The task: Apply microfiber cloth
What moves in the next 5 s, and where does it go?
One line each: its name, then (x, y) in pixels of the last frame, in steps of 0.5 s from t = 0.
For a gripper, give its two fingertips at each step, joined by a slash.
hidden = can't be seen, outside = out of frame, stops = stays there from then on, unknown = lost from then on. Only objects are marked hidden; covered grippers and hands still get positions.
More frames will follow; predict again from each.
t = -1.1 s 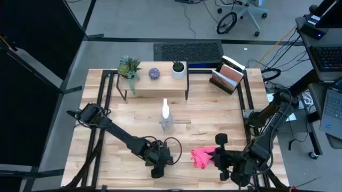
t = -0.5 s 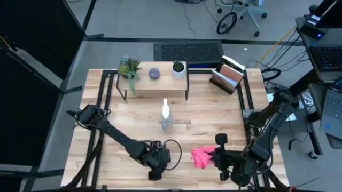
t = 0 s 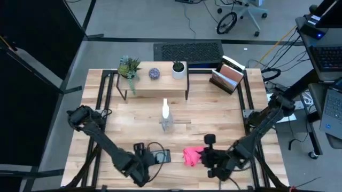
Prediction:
pink microfiber cloth: (195, 156) (199, 145) (201, 141) stops
left gripper: (156, 161)/(156, 158) (154, 161)/(154, 158) (154, 161)/(153, 158) (152, 152)/(151, 150) (149, 140)/(149, 138) (146, 130)/(146, 129) (144, 126)/(144, 124) (143, 125)/(143, 124) (142, 125)/(142, 123) (139, 120)/(139, 119) (137, 115)/(137, 114)
right gripper: (197, 152)/(198, 155) (197, 144)/(197, 148) (201, 140)/(201, 144) (204, 133)/(204, 136) (207, 123)/(206, 126) (209, 115)/(209, 117) (213, 111)/(213, 113) (214, 114)/(214, 115) stops

